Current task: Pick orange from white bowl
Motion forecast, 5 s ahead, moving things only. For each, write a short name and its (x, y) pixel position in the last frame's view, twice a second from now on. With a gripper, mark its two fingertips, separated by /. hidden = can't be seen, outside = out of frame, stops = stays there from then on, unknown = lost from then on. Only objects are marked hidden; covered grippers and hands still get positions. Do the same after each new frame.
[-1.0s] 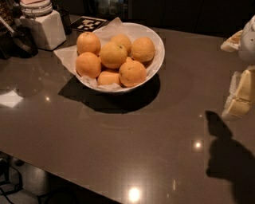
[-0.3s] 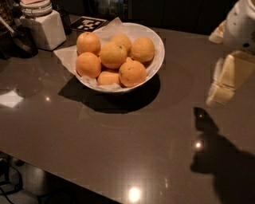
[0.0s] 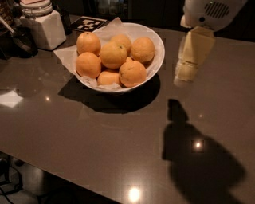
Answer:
robot gripper: (180, 84)/(183, 25) (172, 79)/(177, 19) (154, 69)/(162, 13) (140, 65)/(149, 12) (124, 57)/(135, 9) (114, 48)/(126, 8) (108, 45)/(122, 11) (105, 47)/(121, 19) (102, 49)/(119, 27) (102, 52)/(120, 31) (104, 54)/(121, 34)

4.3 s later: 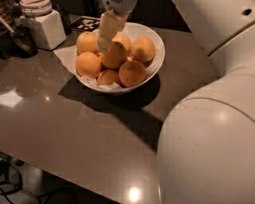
yellowish orange: (114, 55) (114, 55) (114, 55) (114, 55) (114, 55) (114, 55) (114, 55) (113, 55) (111, 54) (114, 44) (121, 36)
robot gripper: (102, 51)/(119, 30) (103, 53)/(120, 33) (104, 56)/(122, 36) (105, 59)/(122, 39) (106, 61)/(122, 43) (107, 63)/(122, 45) (107, 65)/(122, 47) (108, 64)/(120, 47) (106, 61)/(118, 45) (109, 54)/(120, 36) (116, 48)/(127, 29)

